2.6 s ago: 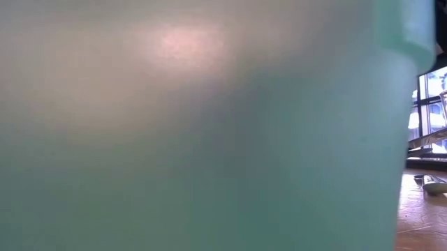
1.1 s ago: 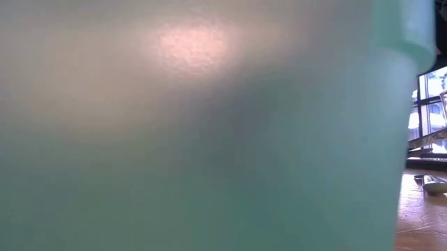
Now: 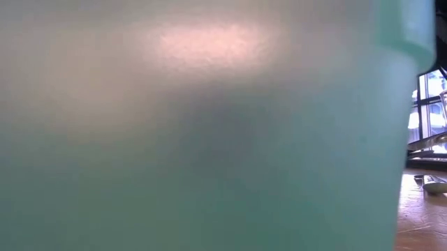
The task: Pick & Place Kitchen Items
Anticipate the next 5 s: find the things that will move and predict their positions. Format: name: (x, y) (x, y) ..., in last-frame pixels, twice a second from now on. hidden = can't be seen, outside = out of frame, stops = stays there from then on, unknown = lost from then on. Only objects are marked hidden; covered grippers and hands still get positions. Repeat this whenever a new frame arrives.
metal utensil: (426, 144) (426, 148) (426, 149) (426, 151) (426, 151) (426, 157) stops

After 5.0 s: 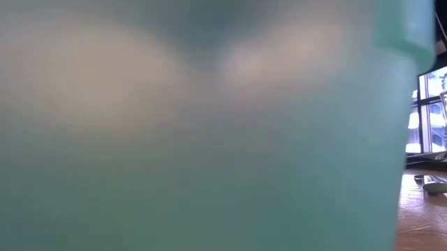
teal plastic bin: (206, 122) (206, 122) (212, 123) (218, 124) (223, 125) stops

